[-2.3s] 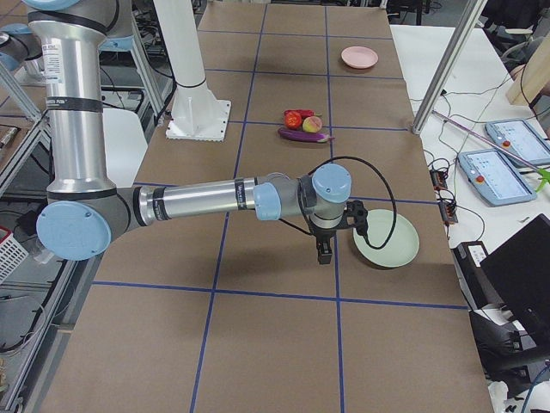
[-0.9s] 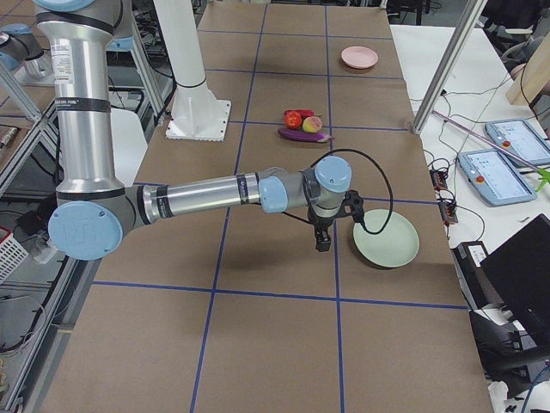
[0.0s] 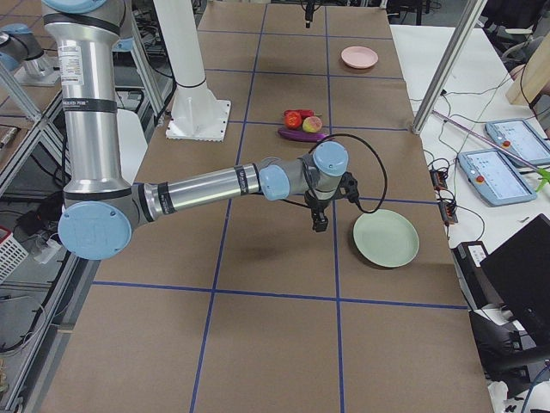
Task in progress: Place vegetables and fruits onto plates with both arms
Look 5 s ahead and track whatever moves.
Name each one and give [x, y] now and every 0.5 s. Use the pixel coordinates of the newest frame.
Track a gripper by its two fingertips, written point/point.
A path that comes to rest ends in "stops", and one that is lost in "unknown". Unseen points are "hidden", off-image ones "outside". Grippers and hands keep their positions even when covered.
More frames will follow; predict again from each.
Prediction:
red chili pepper: [301, 114] [301, 114] [301, 114] [301, 114] [301, 114] [301, 114] [301, 114] [301, 114] [315, 100] [334, 83] [344, 70]
robot's left gripper: [310, 24]/[307, 30] [307, 51]/[304, 57] [310, 78]/[308, 86] [311, 93]/[312, 102] [309, 100]/[311, 110] [305, 105]/[307, 115] [301, 109]/[302, 119] [302, 115]/[303, 119] [317, 105]/[317, 108] [340, 79]/[341, 82] [353, 59]/[354, 62]
robot's right gripper: [308, 203]/[315, 228] [308, 194]/[315, 219] [307, 188]/[315, 211] [308, 184]/[316, 207] [310, 181]/[318, 204] [311, 182]/[318, 205] [310, 184]/[317, 207] [310, 185]/[317, 208] [313, 181]/[320, 204] [324, 153]/[329, 175] [322, 121]/[325, 141]

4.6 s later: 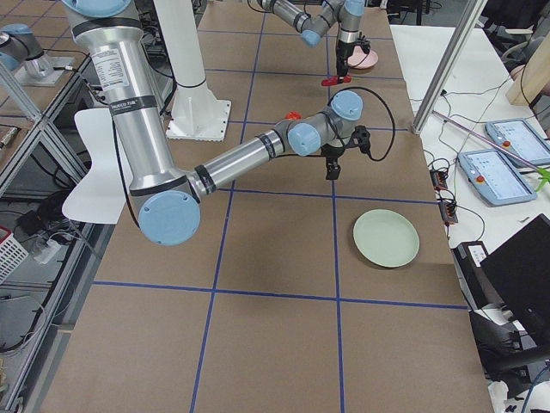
red chili pepper: [336, 81] [345, 69] [355, 56] [361, 50] [360, 55] [360, 55] [360, 55] [360, 55] [360, 55] hidden hidden
red tomato: [293, 120] [293, 120] [293, 120] [293, 120] [293, 120] [293, 120] [293, 120] [292, 120] [302, 121] [325, 123] [348, 126]
robot's left gripper: [342, 76]/[343, 79] [354, 57]/[356, 60] [362, 46]/[364, 50] [366, 39]/[370, 44] [370, 31]/[379, 39] [370, 33]/[380, 39] [369, 34]/[380, 40] [369, 35]/[380, 41] [369, 36]/[380, 41] [369, 36]/[381, 41] [359, 55]/[372, 60]
robot's right gripper: [324, 150]/[329, 171] [321, 118]/[324, 137] [310, 101]/[312, 119] [303, 95]/[302, 112] [300, 99]/[295, 114] [298, 107]/[290, 121] [298, 109]/[290, 123] [296, 112]/[288, 125] [295, 113]/[288, 125] [303, 101]/[297, 114] [344, 108]/[338, 122]

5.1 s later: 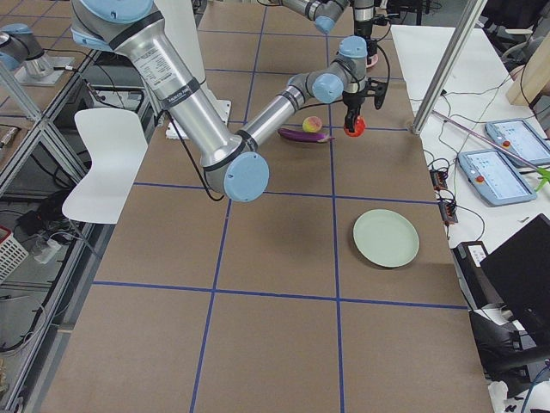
red tomato: [354, 127] [363, 167] [373, 207] [382, 248] [383, 253] stops
purple eggplant: [305, 135] [305, 135] [305, 135] [305, 135] [305, 135] [305, 135] [305, 135] [305, 135] [306, 132] [315, 123] [340, 97]
robot's left gripper: [356, 60]/[369, 65] [340, 78]/[351, 84] [321, 95]/[329, 104] [302, 107]/[305, 120] [290, 117]/[290, 130] [290, 123]/[288, 137] [290, 128]/[288, 142] [291, 132]/[289, 141] [291, 132]/[290, 138] [304, 117]/[303, 122] [330, 94]/[333, 99]
robot's right gripper: [356, 118]/[352, 132] [388, 179]/[388, 194] [389, 220]/[389, 236] [383, 239]/[383, 254] [380, 243]/[380, 263] [385, 232]/[385, 252] [388, 223]/[388, 245] [387, 223]/[388, 245] [387, 223]/[388, 245] [387, 218]/[387, 240] [373, 185]/[368, 206]

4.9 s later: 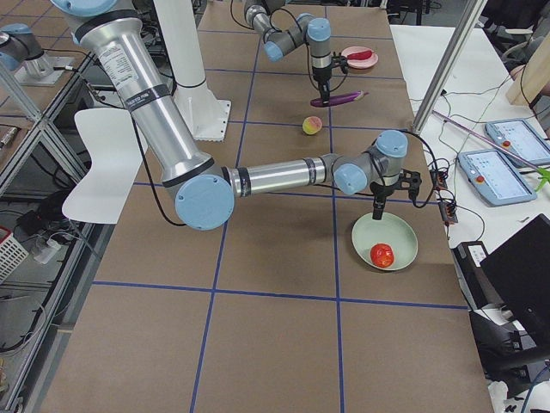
purple eggplant: [338, 100] [352, 76] [365, 54] stops
robot's left gripper: [327, 97]/[330, 102] [349, 70]/[353, 74] [357, 55]/[359, 59] [360, 52]/[363, 57] [359, 49]/[365, 59] [357, 47]/[362, 56] stops
robot's right gripper: [375, 190]/[371, 211] [354, 153]/[346, 173] [339, 140]/[331, 159] [333, 136]/[325, 155] [316, 124]/[309, 142] [309, 115]/[301, 131] [318, 111]/[307, 125] [319, 114]/[307, 127] stops

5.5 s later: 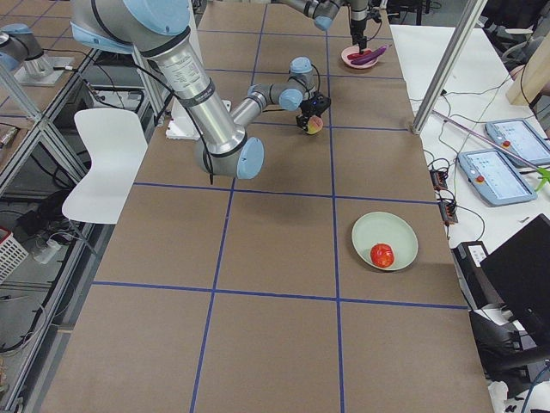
yellow-pink peach: [313, 125] [340, 156] [368, 187] [376, 207] [377, 223] [377, 231] stops
robot's left gripper: [355, 45]/[361, 55] [354, 48]/[360, 57] [350, 55]/[356, 64] [350, 56]/[356, 65] [350, 56]/[356, 65] [345, 52]/[349, 60] [327, 32]/[326, 40] [314, 9]/[311, 17] outside/[306, 7] stops
robot's right gripper: [320, 118]/[308, 129] [345, 124]/[334, 138] [373, 174]/[365, 189] [383, 210]/[378, 226] [383, 217]/[378, 234] [369, 209]/[366, 229] [332, 200]/[329, 223] [306, 219]/[304, 245] [294, 235]/[295, 264] [296, 231]/[299, 259] [301, 225]/[304, 252]

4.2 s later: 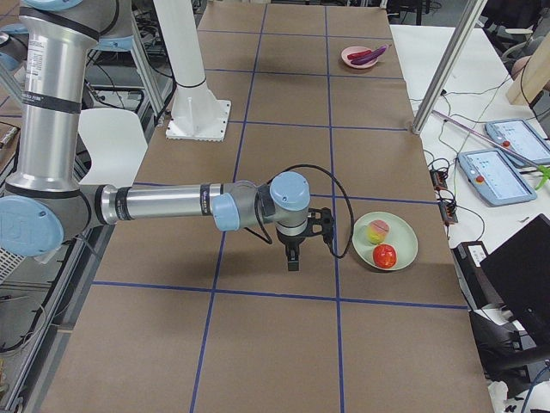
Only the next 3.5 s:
robot's right gripper: [293, 236]/[294, 265] [300, 227]/[303, 254] [301, 225]/[304, 252] [301, 227]/[304, 253] [304, 224]/[308, 250] [302, 228]/[306, 254] stops

